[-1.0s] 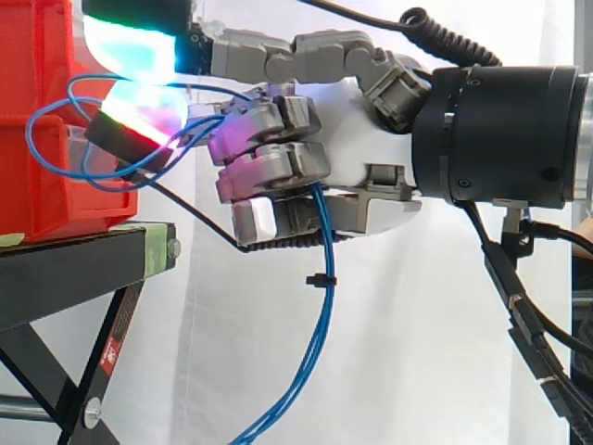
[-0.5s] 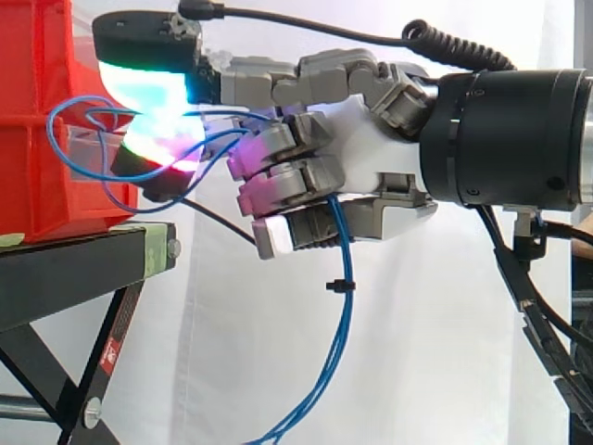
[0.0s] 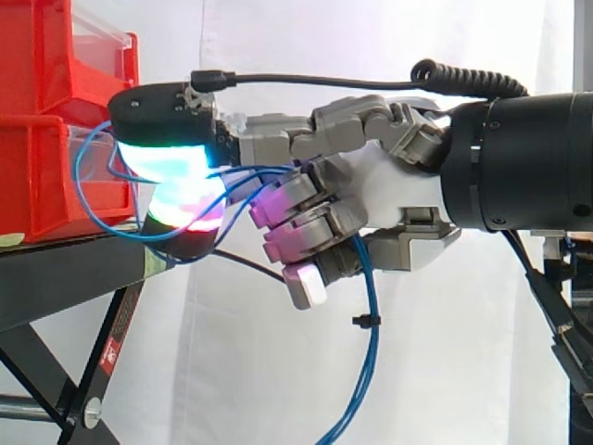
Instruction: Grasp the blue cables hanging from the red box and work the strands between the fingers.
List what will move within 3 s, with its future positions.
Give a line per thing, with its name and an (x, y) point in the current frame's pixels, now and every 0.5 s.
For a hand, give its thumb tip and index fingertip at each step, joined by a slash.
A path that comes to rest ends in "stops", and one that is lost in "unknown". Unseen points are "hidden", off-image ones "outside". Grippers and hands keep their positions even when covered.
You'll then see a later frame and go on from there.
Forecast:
robot hand: (130, 158)/(183, 202) (133, 166)/(188, 209) (134, 171)/(190, 213) stops

